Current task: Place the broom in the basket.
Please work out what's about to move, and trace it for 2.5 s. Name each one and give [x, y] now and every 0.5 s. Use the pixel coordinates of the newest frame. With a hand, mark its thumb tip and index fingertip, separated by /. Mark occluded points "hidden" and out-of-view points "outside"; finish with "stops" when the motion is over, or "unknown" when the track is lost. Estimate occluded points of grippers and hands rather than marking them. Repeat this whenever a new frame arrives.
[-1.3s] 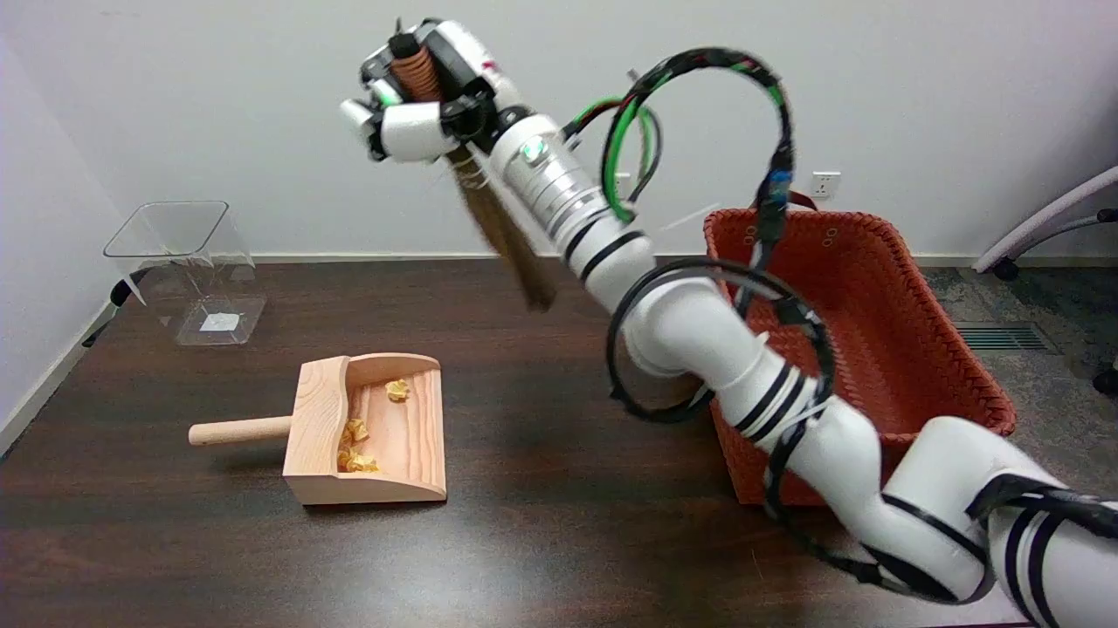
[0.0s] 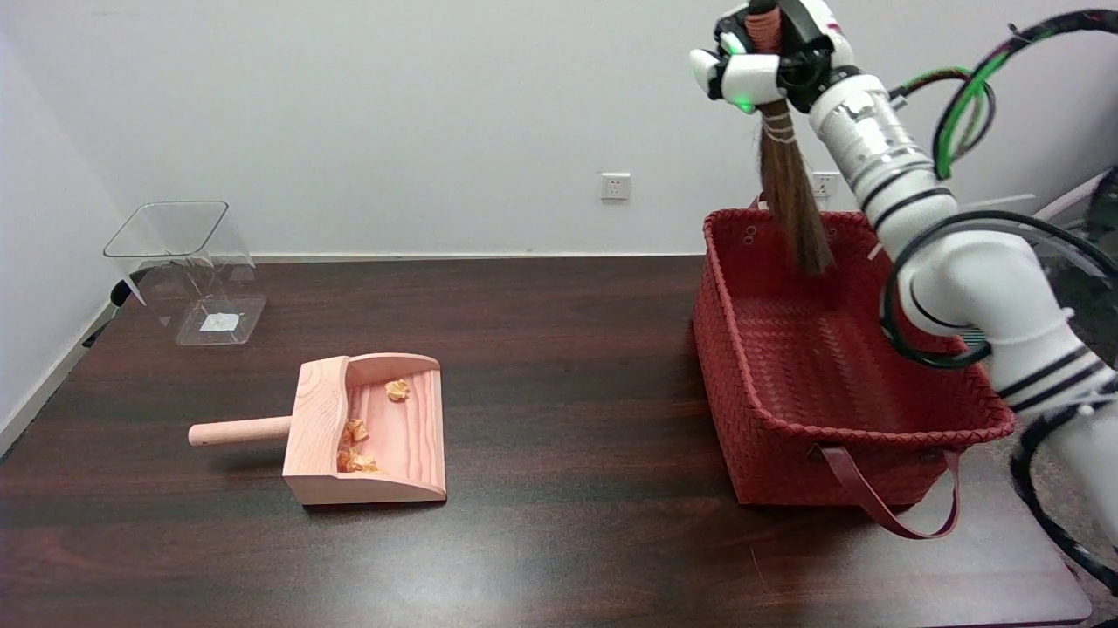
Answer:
small straw broom: [788, 145] [793, 185] [799, 225] [795, 268] [771, 298] [750, 308]
white robot hand: [695, 58]/[725, 33] [703, 98]/[732, 76] [711, 138]/[740, 119] [710, 180]/[739, 162] [689, 210]/[718, 190] [669, 211]/[696, 198]

